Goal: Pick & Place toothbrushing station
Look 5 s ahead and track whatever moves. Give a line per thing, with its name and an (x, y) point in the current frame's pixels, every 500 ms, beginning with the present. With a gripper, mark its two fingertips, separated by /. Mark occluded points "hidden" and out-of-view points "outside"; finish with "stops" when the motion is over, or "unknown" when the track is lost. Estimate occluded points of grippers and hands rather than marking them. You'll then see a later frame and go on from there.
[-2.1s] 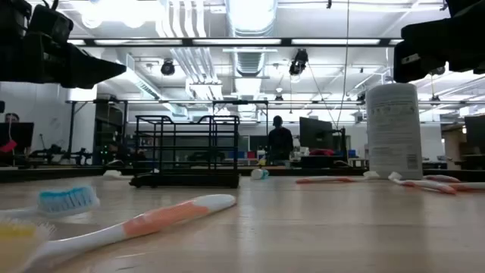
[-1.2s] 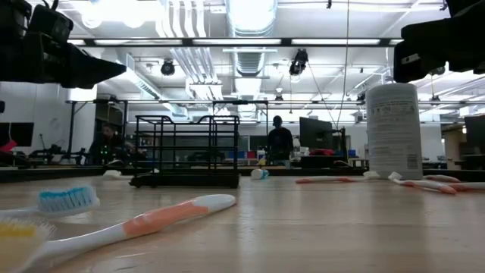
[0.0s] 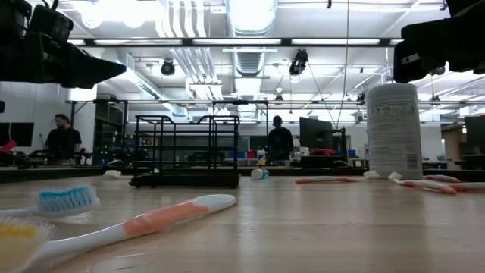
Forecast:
robot's right gripper: (403, 33)/(403, 33) (402, 34)/(401, 34) (402, 34)/(401, 34) (402, 39)/(402, 39) (370, 33)/(370, 33) (320, 5)/(320, 5) (276, 34)/(276, 35) (247, 60)/(247, 60) (251, 67)/(251, 67) (256, 91)/(256, 91) (258, 107)/(258, 107)

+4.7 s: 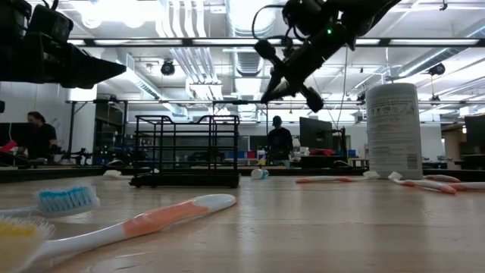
small blue mouthwash bottle with white cap: (260, 174) (260, 174) (260, 174) (260, 174) (260, 174) (262, 174) (263, 174) (263, 174) (263, 174) (261, 174) (256, 144)
robot's right gripper: (260, 102)/(260, 103) (255, 113)/(255, 113) (254, 139)/(256, 140) (254, 147)/(261, 151) (251, 158)/(259, 163) (254, 162)/(262, 165) (259, 163)/(268, 165) (258, 164)/(272, 167) (258, 171)/(271, 175) (259, 178)/(267, 180) (257, 169)/(264, 171)

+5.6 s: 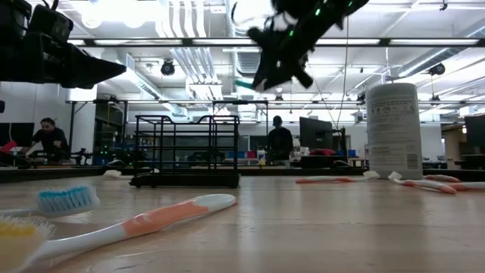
small blue mouthwash bottle with white cap: (249, 85) (248, 46) (246, 14) (246, 14) (251, 24) (255, 45) (252, 62) (251, 64) (251, 64) (251, 68) (251, 74)
robot's left gripper: (124, 79)/(123, 79) (124, 79)/(123, 79) (124, 79)/(123, 79) (124, 78)/(123, 80) (124, 78)/(123, 77) (125, 52)/(125, 50) (126, 50)/(125, 47) (127, 55)/(127, 53) (131, 75)/(132, 61) (133, 87)/(135, 68) (144, 72)/(147, 54)
robot's right gripper: (253, 86)/(258, 89) (259, 19)/(260, 25) (260, 18)/(258, 24) (260, 16)/(259, 23) (259, 19)/(259, 26) (275, 52)/(272, 57) (272, 70)/(269, 74) (272, 70)/(269, 74) (272, 70)/(269, 74) (271, 71)/(268, 75) (270, 79)/(268, 82)

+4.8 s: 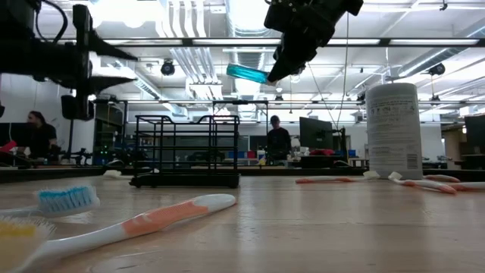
small blue mouthwash bottle with white cap: (252, 74) (251, 74) (250, 72) (249, 70) (248, 65) (244, 63) (243, 64) (243, 66) (242, 68) (244, 56) (246, 44)
robot's left gripper: (136, 82)/(138, 64) (162, 68)/(166, 50) (187, 65)/(193, 47) (212, 60)/(218, 41) (219, 69)/(225, 51) (220, 68)/(227, 50) (222, 64)/(226, 53) (222, 65)/(225, 54) (221, 67)/(225, 57) (220, 68)/(224, 58) (225, 51)/(228, 42)
robot's right gripper: (270, 79)/(268, 82) (270, 79)/(268, 82) (270, 77)/(267, 80) (270, 76)/(267, 79) (270, 73)/(266, 75) (263, 69)/(260, 71) (263, 69)/(260, 72) (262, 67)/(260, 72) (258, 63)/(257, 69) (255, 59)/(257, 66) (258, 9)/(261, 26)

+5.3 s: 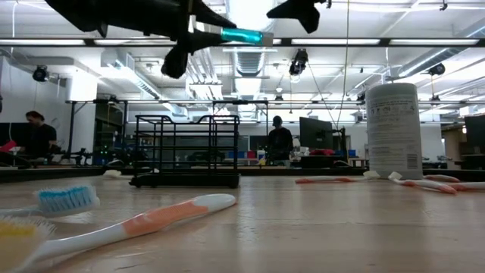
small blue mouthwash bottle with white cap: (247, 36) (236, 1) hidden hidden hidden hidden hidden hidden hidden hidden hidden
robot's left gripper: (225, 34)/(228, 25) outside outside outside outside outside outside stops
robot's right gripper: outside/(268, 15) outside outside outside outside outside outside outside stops

